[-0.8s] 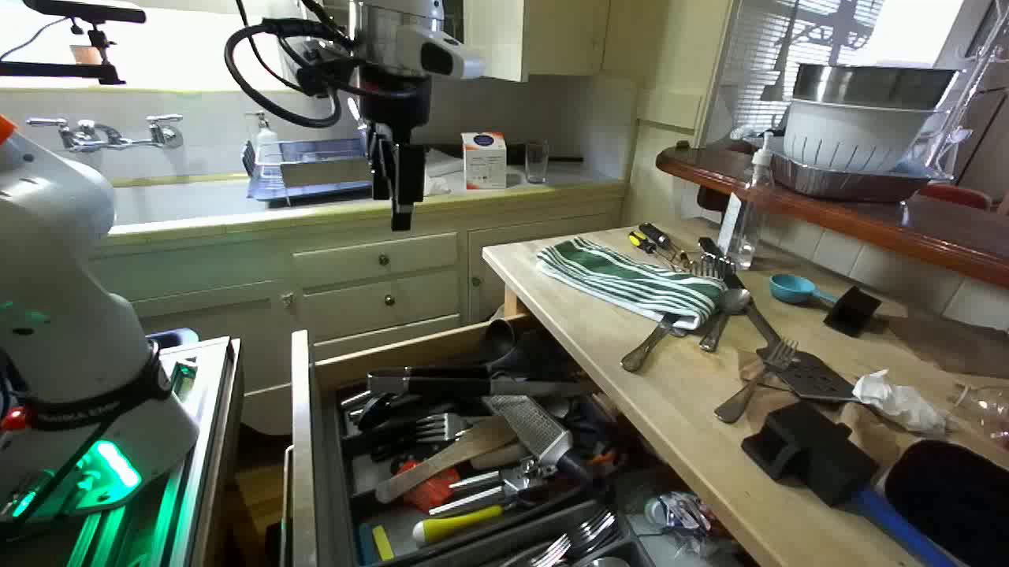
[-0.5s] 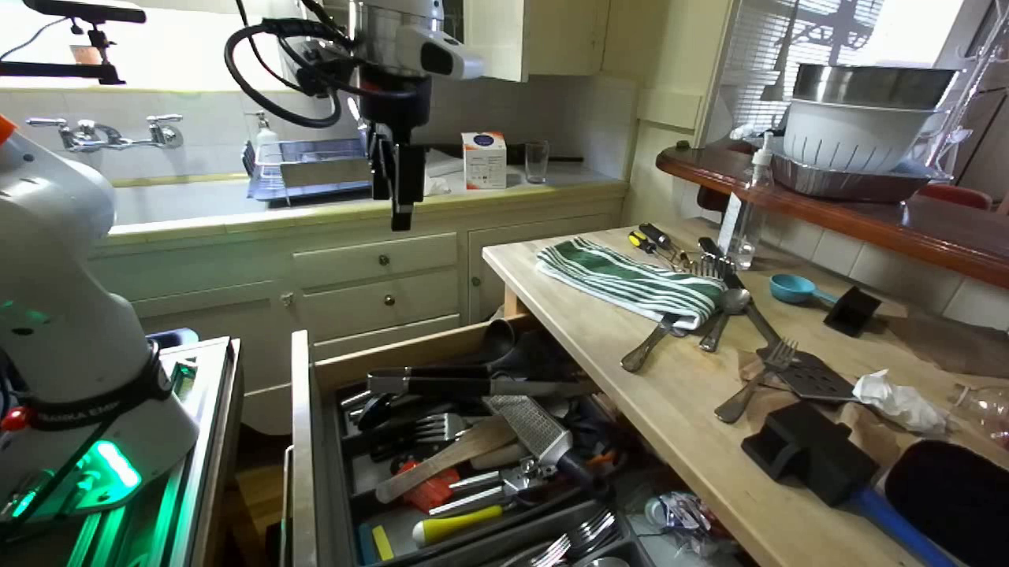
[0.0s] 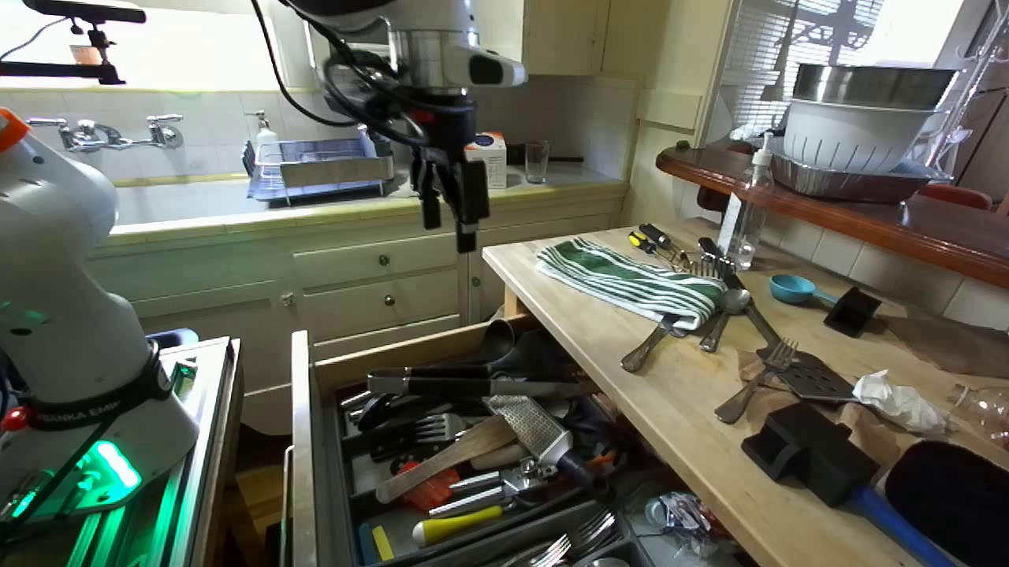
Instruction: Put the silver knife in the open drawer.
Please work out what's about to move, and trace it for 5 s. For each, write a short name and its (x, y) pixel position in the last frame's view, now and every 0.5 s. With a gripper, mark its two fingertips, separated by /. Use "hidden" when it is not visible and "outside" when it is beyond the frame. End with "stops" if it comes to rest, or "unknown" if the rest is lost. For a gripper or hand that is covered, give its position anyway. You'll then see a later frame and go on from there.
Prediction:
silver knife: (661, 329) (661, 329) (661, 329) (661, 329) (661, 329) (661, 329) (659, 329) (655, 326) (642, 327) (598, 350) (544, 398)
gripper: (466, 252)/(434, 230) (595, 294)/(540, 280) (631, 309)/(577, 294) (631, 307)/(579, 289) (661, 327)/(606, 309) (680, 336)/(626, 320) (670, 334)/(640, 326) (653, 332)/(643, 328) (643, 336)/(633, 332) (597, 353)/(587, 347) (523, 431)/(516, 420)

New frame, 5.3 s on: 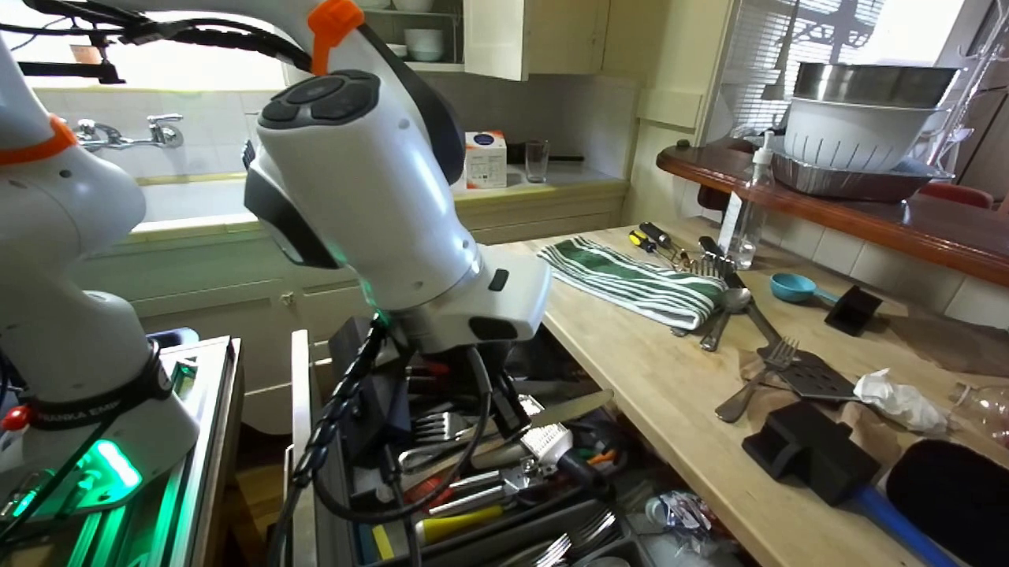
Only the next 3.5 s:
gripper: (517, 435)/(510, 424) (487, 490)/(481, 476) outside/(458, 565) outside outside outside outside (673, 457)/(614, 384)

